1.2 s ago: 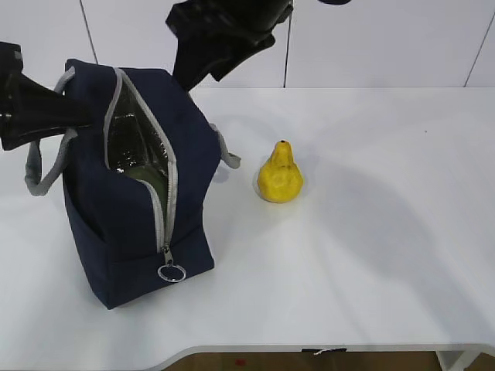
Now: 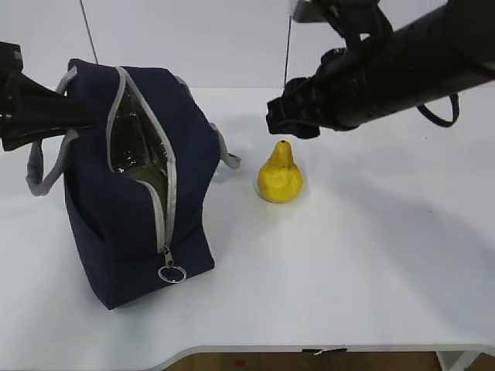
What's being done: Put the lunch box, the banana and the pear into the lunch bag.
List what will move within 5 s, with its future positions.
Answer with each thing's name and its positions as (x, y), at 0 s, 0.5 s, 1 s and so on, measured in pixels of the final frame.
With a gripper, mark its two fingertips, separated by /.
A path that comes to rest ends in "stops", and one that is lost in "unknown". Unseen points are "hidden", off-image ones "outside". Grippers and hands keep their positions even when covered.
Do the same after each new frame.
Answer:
robot's right gripper: (272, 122)/(296, 116) (303, 133)/(327, 132) (300, 139)/(327, 135) (285, 136)/(324, 131) (271, 142)/(308, 139) (265, 148)/(298, 142) (273, 146)/(290, 143) (275, 145)/(287, 143) (279, 144)/(283, 143) (275, 139)/(286, 136) (260, 147)/(293, 139)

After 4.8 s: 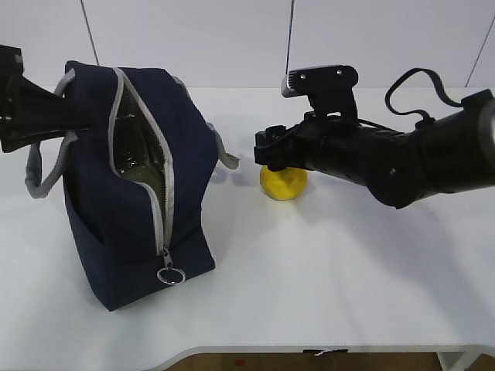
yellow pear: (283, 172) (283, 172) (281, 174) (280, 174) (239, 121) (196, 66) (157, 85) (133, 122) (135, 155) (140, 171) (142, 177)
robot's right gripper: (263, 142)/(296, 134) (259, 144)/(290, 137) (269, 145)/(280, 142) (271, 144)/(279, 142) (276, 88)/(285, 87) (216, 9)/(227, 6) (133, 13)/(144, 6) (128, 77)/(138, 71) (126, 122)/(135, 116) (118, 121)/(146, 104) (134, 63)/(167, 54)

